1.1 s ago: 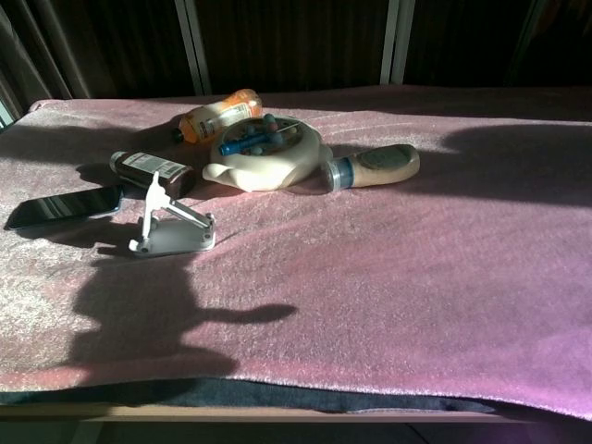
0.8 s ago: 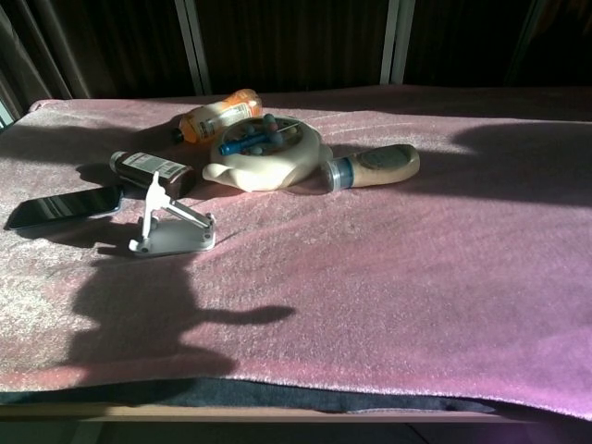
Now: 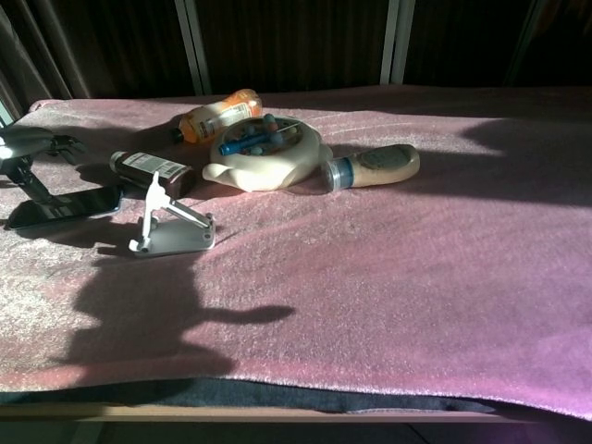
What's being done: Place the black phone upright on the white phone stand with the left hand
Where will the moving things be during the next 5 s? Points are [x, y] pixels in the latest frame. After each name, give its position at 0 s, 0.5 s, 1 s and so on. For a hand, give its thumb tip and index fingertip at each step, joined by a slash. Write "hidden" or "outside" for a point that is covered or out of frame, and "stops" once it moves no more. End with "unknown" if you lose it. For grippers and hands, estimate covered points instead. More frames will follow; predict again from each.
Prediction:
black phone with teal back: [64, 207] [66, 207] [66, 207] [61, 208] [56, 209] [59, 203] [61, 170] [59, 125] [75, 124] [107, 157] [108, 156]
black five-fingered robot hand: [56, 205]/[85, 151] [62, 211]/[93, 170] [56, 224]/[80, 183] [49, 224]/[72, 191] [44, 225]/[66, 193] [47, 218]/[68, 187] [54, 190]/[70, 156] [60, 151]/[68, 115] [80, 161]/[103, 115] [114, 191]/[128, 146] [116, 186]/[125, 148]

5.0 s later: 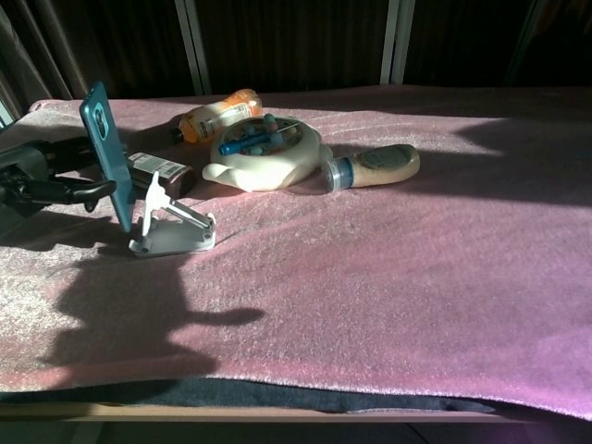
black phone with teal back: [108, 156] [121, 167] [131, 170] [133, 174] [141, 179] [144, 176] [147, 176] [151, 182] stops
black five-fingered robot hand: [116, 186]/[125, 148] [126, 193]/[133, 156] [133, 197]/[142, 159] [135, 202]/[142, 162] [140, 206]/[146, 169] [143, 200]/[149, 166] [145, 199]/[152, 166] [149, 206]/[157, 173] [152, 216]/[154, 177] [143, 210]/[137, 156] outside

